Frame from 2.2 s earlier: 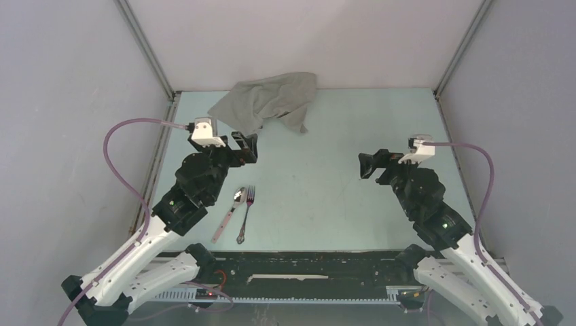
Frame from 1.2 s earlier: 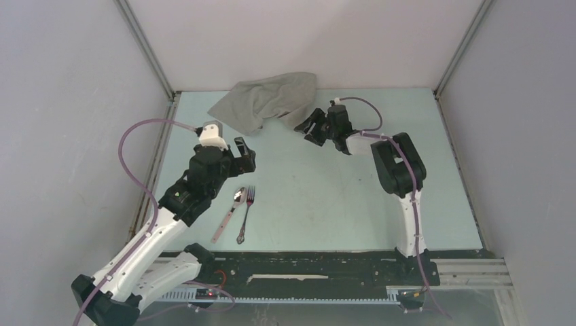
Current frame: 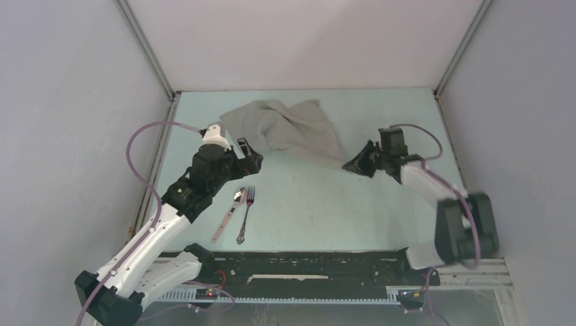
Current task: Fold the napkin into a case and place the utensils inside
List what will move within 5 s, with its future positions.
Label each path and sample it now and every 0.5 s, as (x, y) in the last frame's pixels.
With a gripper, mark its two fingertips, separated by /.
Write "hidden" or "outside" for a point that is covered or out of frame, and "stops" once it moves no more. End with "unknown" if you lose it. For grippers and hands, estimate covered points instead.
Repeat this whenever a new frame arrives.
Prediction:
gray cloth napkin: (286, 131) (314, 161) (317, 165) (317, 165) (317, 165) (318, 165) (331, 153) (341, 148) (342, 158) (342, 166) (342, 171)
robot's left gripper: (237, 161)/(261, 156) (246, 157)/(267, 149) (242, 144)/(258, 137) (242, 149)/(257, 140) (246, 148)/(250, 145) (249, 141)/(249, 141) (258, 104)/(258, 104) (252, 103)/(252, 103) (264, 77)/(264, 77) (279, 107)/(286, 106) (269, 143)/(290, 138)
robot's right gripper: (343, 168)/(343, 168) (356, 191)/(374, 203) (343, 130)/(362, 135) (340, 136)/(359, 137) (339, 135)/(353, 136) (348, 135)/(348, 135) (379, 109)/(379, 109) (426, 121)/(426, 121) (425, 90)/(425, 90) (391, 103)/(407, 106) (379, 150)/(399, 159)

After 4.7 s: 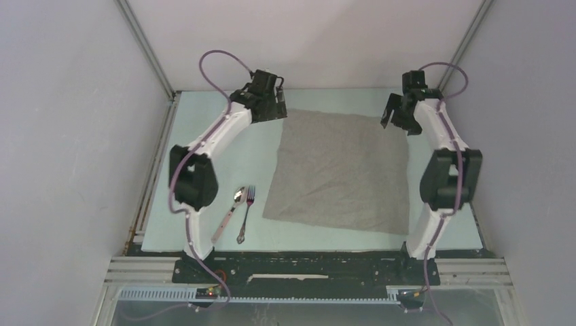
robot's left gripper: (263, 119)/(283, 115) (281, 191)/(302, 191) (285, 188)/(305, 189) (286, 188)/(306, 190) (287, 186)/(307, 189) (283, 188)/(304, 190) (273, 197)/(294, 198) (269, 190)/(288, 194) (270, 190)/(289, 196) stops
robot's right gripper: (386, 127)/(407, 133) (389, 153)/(407, 165) (405, 118)/(416, 124) (402, 126)/(412, 129) (409, 126)/(409, 126) (407, 112)/(407, 112) (382, 142)/(395, 147) (402, 217)/(412, 229) (407, 225)/(416, 238) (406, 224)/(412, 236) (405, 228)/(410, 239)

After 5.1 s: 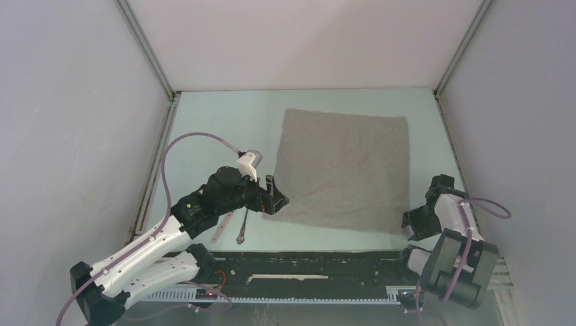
robot's left gripper: (268, 193)/(288, 199) (267, 193)/(287, 199) (264, 194)/(285, 198) (250, 217)/(272, 209) (256, 215)/(268, 206) (256, 215)/(266, 207) (257, 218)/(267, 210) (265, 212)/(266, 211) (265, 203)/(265, 203) (265, 132)/(265, 132) (255, 78)/(255, 78)
robot's right gripper: (405, 228)/(410, 239) (405, 229)/(406, 230) (404, 231)/(404, 231) (403, 229)/(403, 229) (398, 231)/(398, 231) (399, 229)/(399, 229) (399, 228)/(399, 228) (400, 228)/(400, 228) (399, 222)/(399, 222) (429, 175)/(429, 175) (460, 133)/(460, 133)

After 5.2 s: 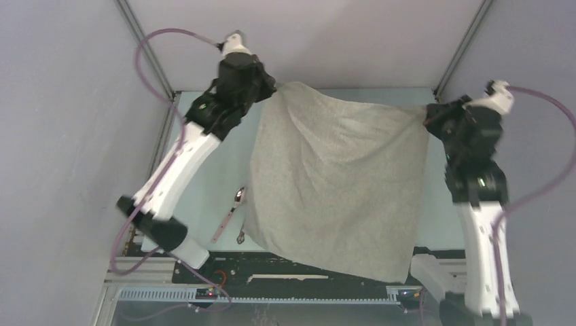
gray cloth napkin: (336, 183) (337, 152) (337, 155) (337, 159) stops
robot's left gripper: (272, 79)/(272, 79) (285, 86)/(285, 86) (281, 111)/(281, 111) (273, 164)/(273, 164) (273, 170)/(273, 170) (272, 174)/(272, 174) (272, 175)/(272, 175) (271, 175)/(271, 175) (271, 175)/(272, 175) (266, 168)/(278, 164) (273, 177)/(286, 172)
robot's right gripper: (434, 107)/(434, 107) (411, 105)/(411, 105) (403, 124)/(403, 124) (399, 186)/(399, 186) (403, 188)/(403, 188) (401, 192)/(401, 192) (401, 192)/(401, 192) (401, 192)/(401, 192) (399, 189)/(401, 192) (396, 168)/(414, 184) (387, 175)/(400, 192)

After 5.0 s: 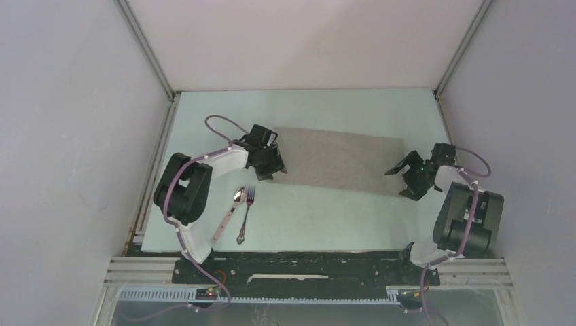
robot's left gripper: (273, 177)/(286, 172) (287, 141)/(300, 132) (292, 133)/(301, 119) (286, 130)/(294, 115) (287, 116)/(299, 103) (311, 132)/(320, 119) (298, 131)/(307, 116) (300, 127)/(315, 114) (282, 164)/(301, 159) stops
robot's right gripper: (387, 175)/(400, 192) (382, 142)/(395, 157) (381, 123)/(385, 139) (399, 125)/(400, 142) (387, 108)/(395, 123) (339, 121)/(342, 136) (368, 118)/(371, 135) (398, 147)/(419, 157) (400, 165)/(417, 171) (394, 171)/(406, 174) (394, 170)/(410, 174)

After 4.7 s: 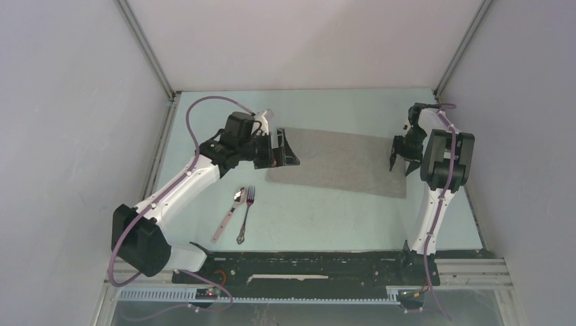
gray cloth napkin: (337, 161) (337, 161) (337, 161) (341, 163) (361, 166) (350, 165) (337, 164) (331, 163) (329, 163) stops
robot's left gripper: (279, 164)/(298, 162) (278, 166)/(298, 163) (278, 165)/(297, 163) (278, 165)/(297, 163) (278, 165)/(297, 163) (277, 164)/(296, 162) (275, 162)/(293, 160) (270, 159)/(289, 155) stops
robot's right gripper: (393, 170)/(407, 175) (396, 170)/(411, 174) (396, 171)/(402, 173) (400, 173)/(400, 173) (433, 179)/(433, 179) (386, 165)/(386, 165) (328, 163)/(328, 163) (324, 166)/(324, 166) (315, 159)/(315, 159) (309, 160)/(309, 160) (304, 162)/(304, 162)

